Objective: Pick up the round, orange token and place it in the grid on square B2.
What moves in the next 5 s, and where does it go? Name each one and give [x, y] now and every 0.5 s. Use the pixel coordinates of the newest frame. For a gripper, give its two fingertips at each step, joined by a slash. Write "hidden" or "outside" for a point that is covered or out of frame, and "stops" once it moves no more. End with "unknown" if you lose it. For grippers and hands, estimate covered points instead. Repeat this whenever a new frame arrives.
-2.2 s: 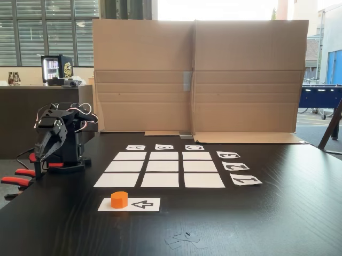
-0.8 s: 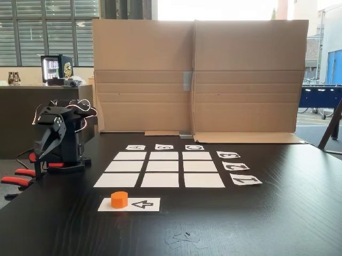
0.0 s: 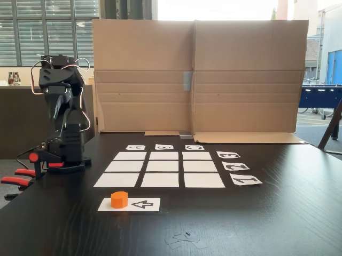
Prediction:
orange token: [119, 200] [119, 200] [119, 200] [119, 200] [119, 200] [119, 200] [119, 200] [118, 200] [124, 182] [133, 152] [148, 123]
black robot gripper: [55, 121]/[55, 118] [67, 133]/[69, 130] [74, 156]/[74, 151] [83, 172]/[100, 162] [93, 183]/[122, 175] [100, 192]/[138, 183] [107, 197]/[148, 187] [111, 199]/[136, 198] [117, 184]/[133, 187] [127, 157]/[144, 155] [143, 130]/[158, 124]

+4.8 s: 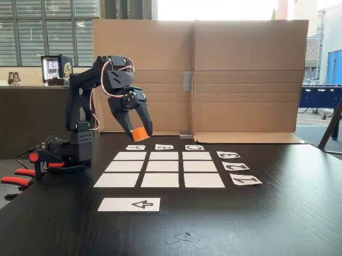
orange token: [139, 134] [161, 107] [166, 111] [168, 131] [165, 144] [161, 155] [158, 163] stops
black robot gripper: [134, 140]/[150, 135] [157, 114]/[170, 106] [162, 117]/[174, 110] [162, 135]/[176, 131] [159, 147]/[172, 145] [155, 158]/[168, 157] [153, 165]/[166, 165] [152, 166]/[182, 161] [146, 159]/[179, 135] [111, 160]/[133, 143] [75, 161]/[87, 152]

